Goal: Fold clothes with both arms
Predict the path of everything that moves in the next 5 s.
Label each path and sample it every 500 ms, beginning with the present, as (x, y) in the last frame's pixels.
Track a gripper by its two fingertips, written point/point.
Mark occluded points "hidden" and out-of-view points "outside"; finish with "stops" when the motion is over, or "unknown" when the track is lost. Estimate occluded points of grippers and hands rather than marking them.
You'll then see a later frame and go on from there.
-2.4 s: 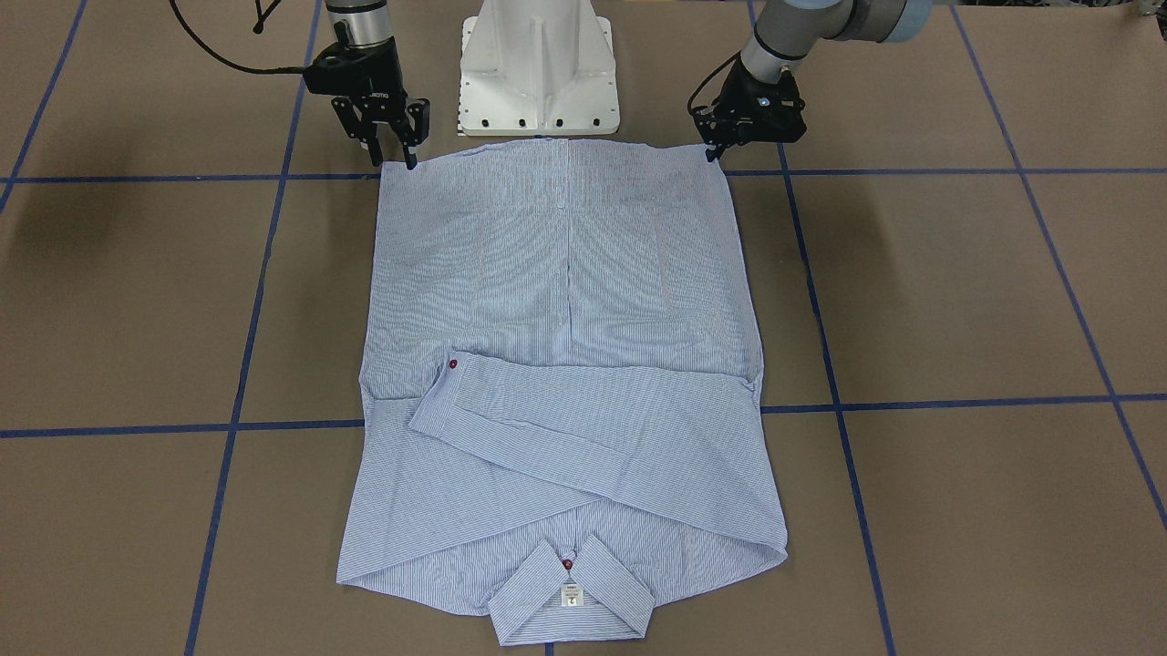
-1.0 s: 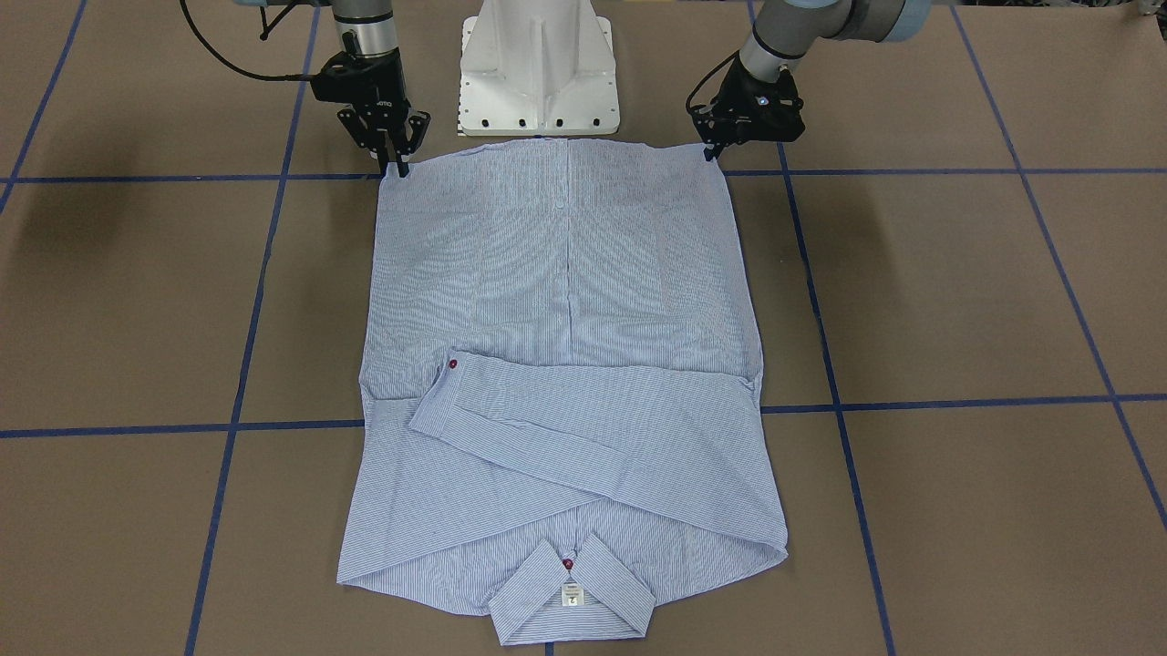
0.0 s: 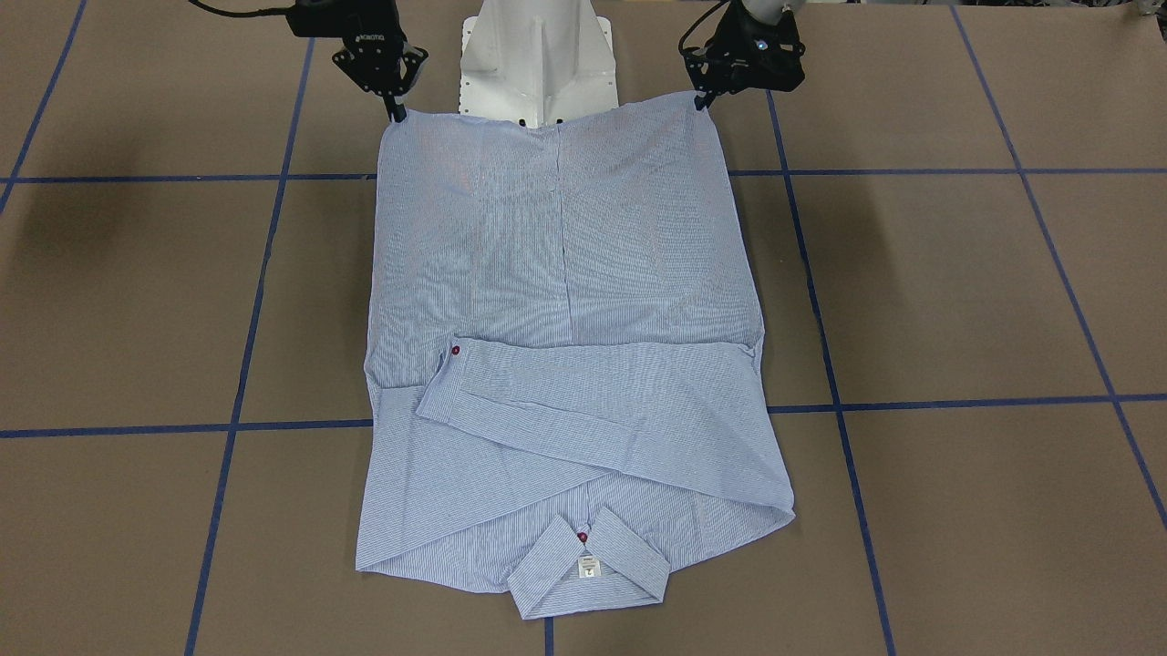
blue striped shirt: (571, 359) (567, 323) (564, 287) (566, 307) (570, 338) (574, 370) stops
robot's left gripper: (699, 110)/(699, 110) (701, 13)/(701, 13) (715, 73)/(715, 72) (766, 203)/(765, 203) (789, 301)/(789, 301) (786, 362)/(785, 362) (785, 384)/(782, 384) (815, 386)/(766, 385) (833, 366)/(762, 360) stops
robot's right gripper: (400, 122)/(399, 122) (364, 28)/(363, 28) (375, 76)/(374, 76) (360, 191)/(359, 191) (358, 324)/(356, 324) (371, 385)/(369, 385) (361, 413)/(360, 413) (373, 429)/(349, 423) (456, 388)/(391, 375) (552, 350)/(489, 344) (588, 361)/(536, 359)

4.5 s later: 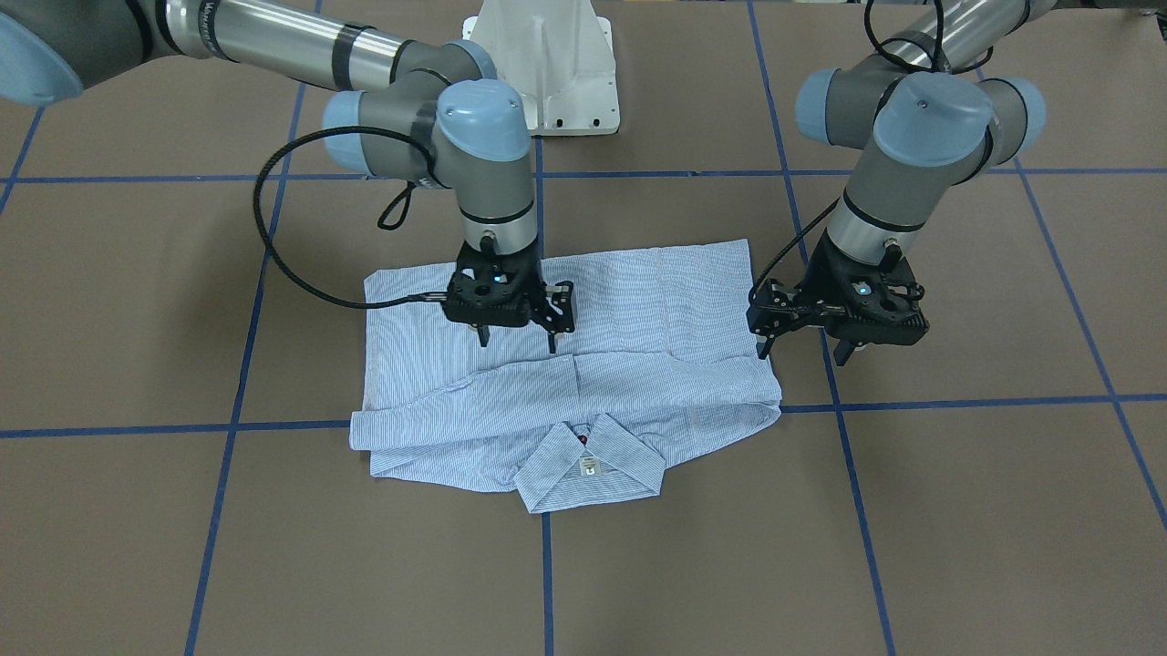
robot's right gripper: (550, 349)/(487, 343) (588, 361)/(536, 359) (581, 357)/(549, 357) (566, 358)/(557, 358) (574, 358)/(555, 358) (574, 359)/(554, 360) (577, 358)/(554, 358) (575, 357)/(557, 357) (566, 361)/(565, 361) (566, 384)/(566, 384) (576, 433)/(576, 433)

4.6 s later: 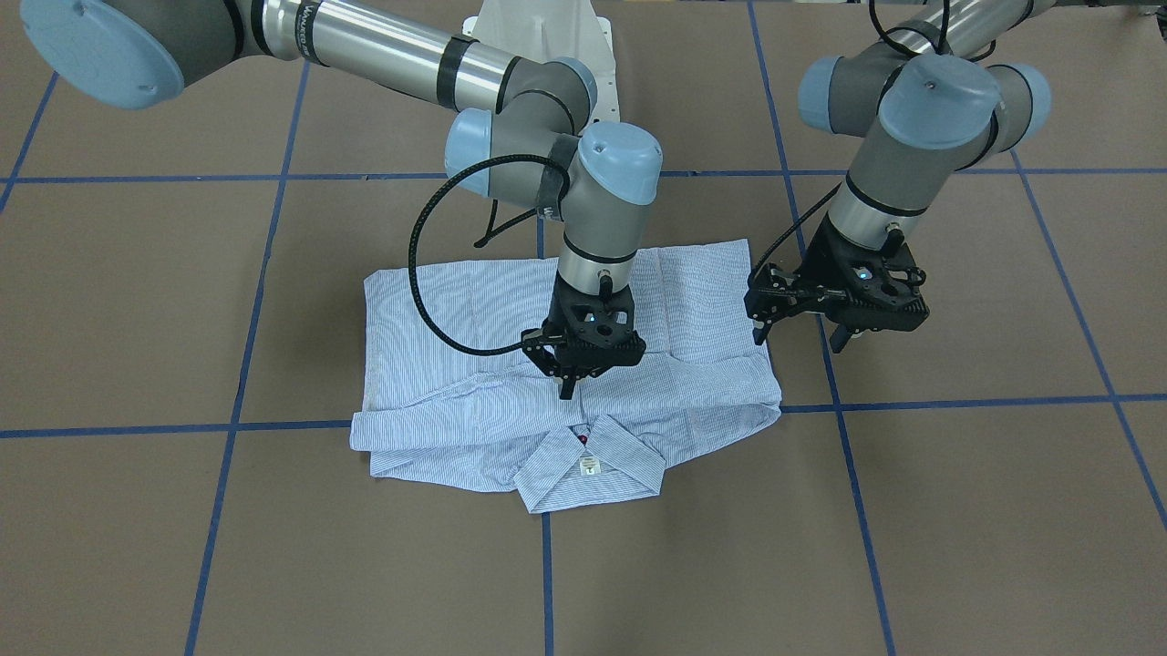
robot's left gripper: (831, 349)/(760, 341) (828, 346)/(757, 338) (816, 334)/(747, 328) (797, 284)/(734, 279) (773, 250)/(715, 244) (763, 243)/(707, 236) (754, 246)/(702, 240) (741, 252)/(696, 247) (724, 253)/(712, 252) (759, 276)/(759, 276) (779, 283)/(764, 282)
robot's right gripper: (564, 396)/(564, 396) (583, 433)/(583, 433) (599, 392)/(580, 392) (505, 349)/(430, 352) (378, 325)/(296, 334) stops

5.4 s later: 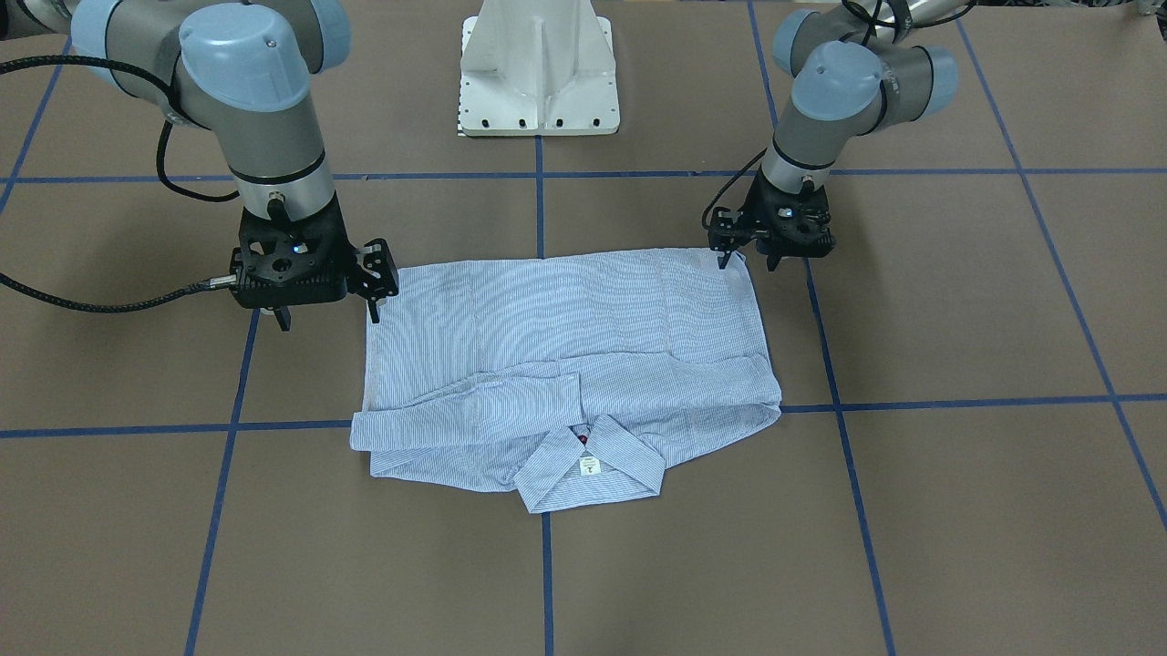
blue striped shirt: (571, 374) (571, 374) (571, 374) (571, 374) (584, 378) (598, 382) (606, 406) (614, 435) (618, 452) stops
robot's left gripper: (769, 269)/(724, 267) (755, 263)/(717, 262) (752, 261)/(721, 261) (742, 257)/(724, 256) (749, 260)/(749, 260) (800, 308)/(800, 308) (829, 435)/(829, 435) (784, 544)/(784, 544) (838, 510)/(802, 506) (867, 397)/(788, 387) (828, 367)/(753, 360)
robot's right gripper: (374, 319)/(293, 326) (378, 316)/(297, 324) (379, 316)/(299, 323) (382, 315)/(302, 322) (389, 313)/(310, 319) (390, 313)/(310, 319) (390, 312)/(311, 319) (392, 309)/(312, 316) (411, 312)/(334, 317) (469, 363)/(404, 355) (446, 366)/(395, 347)

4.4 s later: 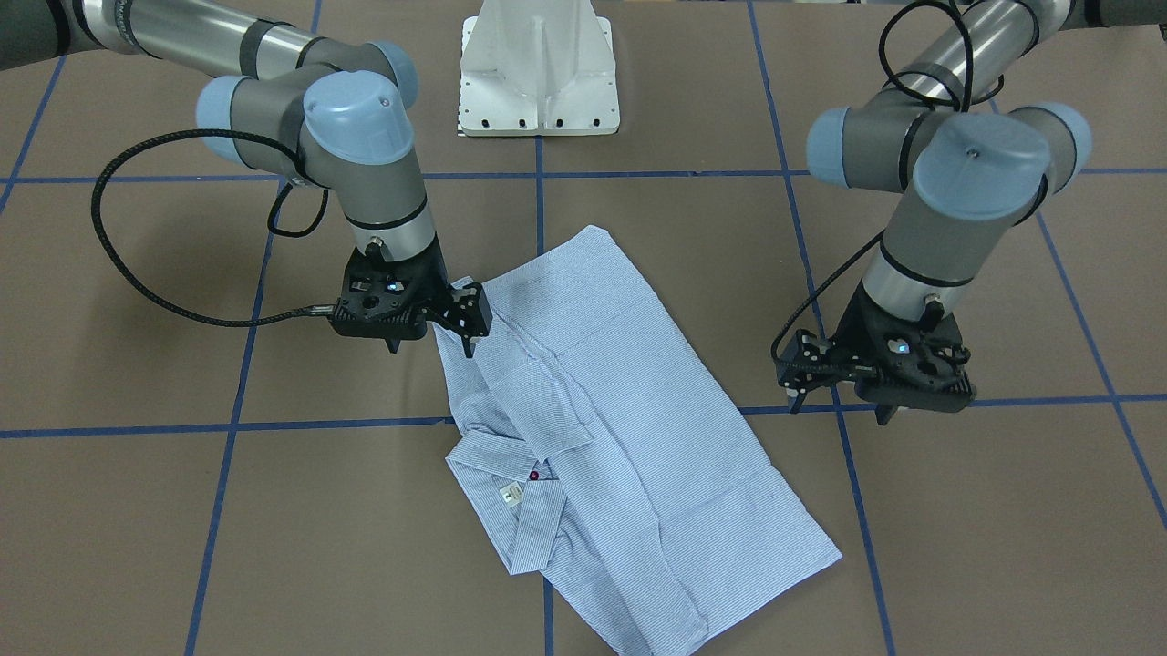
blue striped shirt: (618, 452) (618, 452) (618, 452) (618, 452) (618, 452) (612, 444) (605, 436) (599, 427) (586, 408) (574, 388) (574, 388)
robot's left gripper: (875, 422)/(796, 411) (836, 372)/(760, 364) (821, 363)/(747, 356) (821, 362)/(748, 355) (820, 361)/(747, 355) (819, 361)/(746, 354) (819, 361)/(746, 354) (812, 358)/(740, 352) (808, 356)/(736, 350) stops
robot's right gripper: (467, 353)/(398, 348) (443, 370)/(389, 353) (455, 355)/(415, 338) (459, 344)/(426, 330) (453, 341)/(423, 327) (454, 337)/(426, 324) (443, 329)/(443, 329) (450, 268)/(450, 268) (455, 218)/(455, 218) (464, 224)/(441, 216) (496, 252)/(429, 240)

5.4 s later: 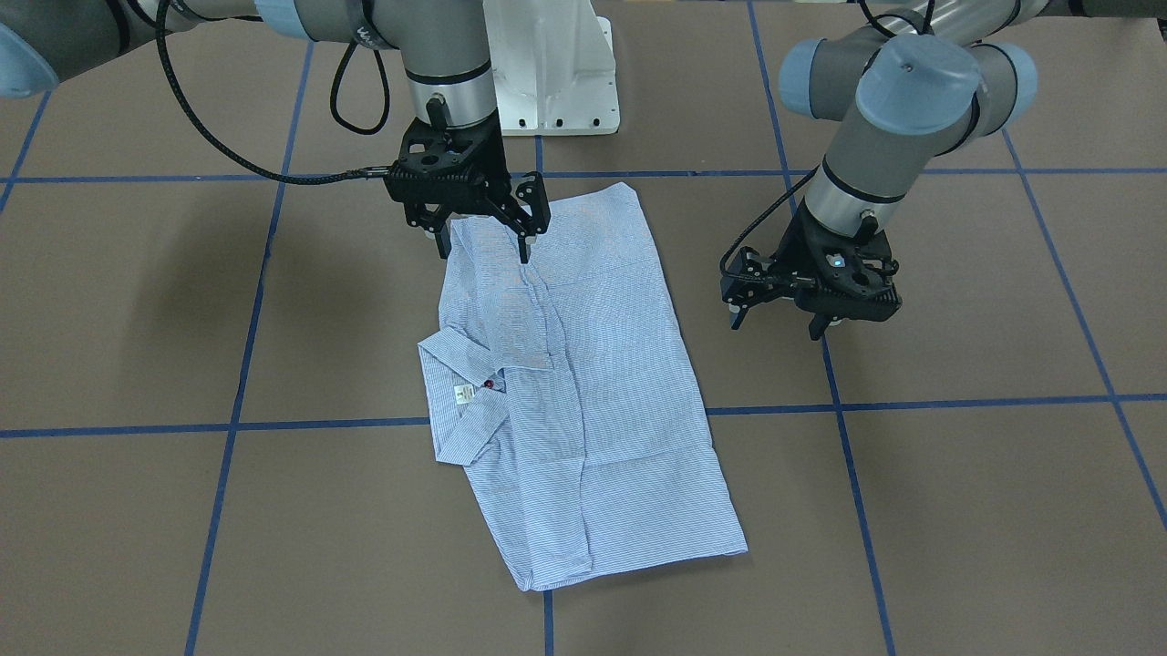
robot's left gripper: (810, 336)/(737, 326) (837, 326)/(764, 307) (842, 325)/(769, 304) (841, 322)/(769, 301) (839, 318)/(767, 296) (837, 313)/(766, 291) (876, 324)/(801, 302) (909, 327)/(832, 304) stops
robot's right gripper: (523, 261)/(450, 258) (554, 288)/(479, 293) (598, 323)/(530, 326) (597, 322)/(541, 330) (573, 319)/(526, 328) (575, 332)/(528, 341) (574, 336)/(527, 344) (566, 341)/(520, 349) (552, 342)/(507, 350) (523, 337)/(478, 344) (443, 346)/(392, 357)

